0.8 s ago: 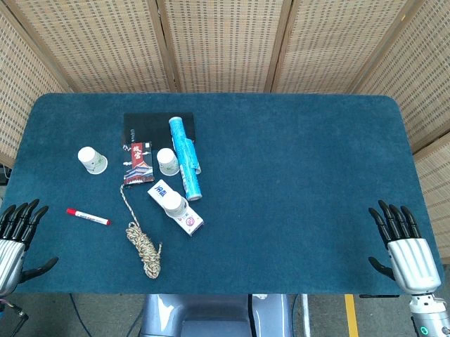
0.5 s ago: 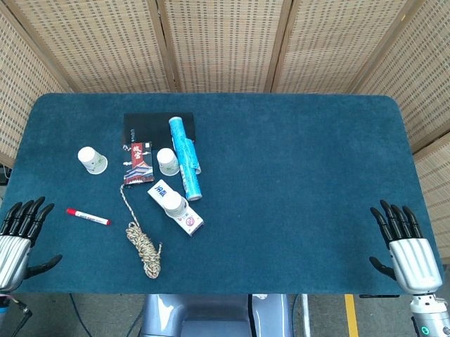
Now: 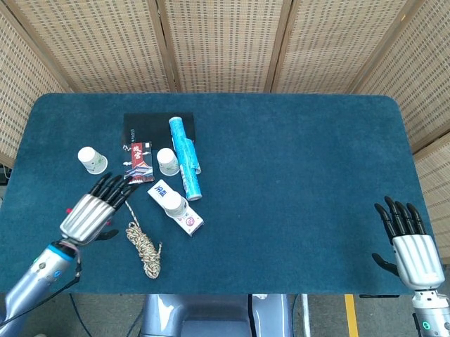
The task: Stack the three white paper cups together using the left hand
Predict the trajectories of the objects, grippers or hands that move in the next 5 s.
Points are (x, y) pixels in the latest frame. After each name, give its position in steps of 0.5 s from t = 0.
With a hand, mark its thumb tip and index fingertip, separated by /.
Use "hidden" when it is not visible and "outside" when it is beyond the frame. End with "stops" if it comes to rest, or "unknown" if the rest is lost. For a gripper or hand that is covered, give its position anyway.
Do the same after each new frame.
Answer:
white paper cup: (175, 204) (175, 204) (176, 204) (165, 167) (160, 151) (162, 154) (164, 158) stops
left robot hand: (118, 231)/(139, 184) (151, 216)/(173, 183) (166, 212)/(183, 186) (160, 176)/(166, 146) (157, 160)/(160, 132) (159, 160)/(164, 120) (131, 162)/(135, 113) (89, 164)/(86, 122) (85, 169)/(83, 137) (94, 168)/(92, 150) (95, 162)/(91, 143)
right robot hand: (373, 254)/(375, 204) (374, 251)/(378, 201) (374, 250)/(378, 200) (376, 248)/(380, 198) (378, 245)/(382, 195) (379, 245)/(384, 195) (378, 246)/(383, 196) (374, 248)/(378, 198) stops

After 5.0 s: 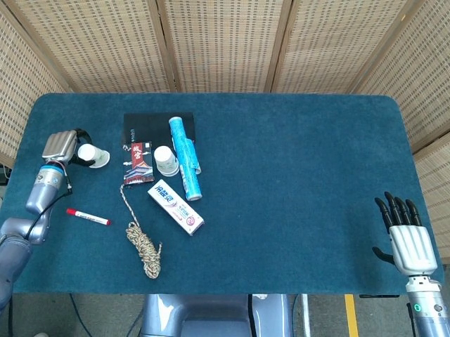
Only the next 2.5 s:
white paper cup: (94, 155) (137, 152) (158, 147) (158, 146) (160, 151) (164, 157)
left robot hand: (95, 162)/(91, 143) (134, 161)/(134, 136) (157, 155)/(155, 129) (157, 153)/(155, 130) (159, 158)/(160, 134) (152, 163)/(158, 117)
right robot hand: (373, 247)/(375, 198) (374, 248)/(378, 198) (381, 245)/(387, 194) stops

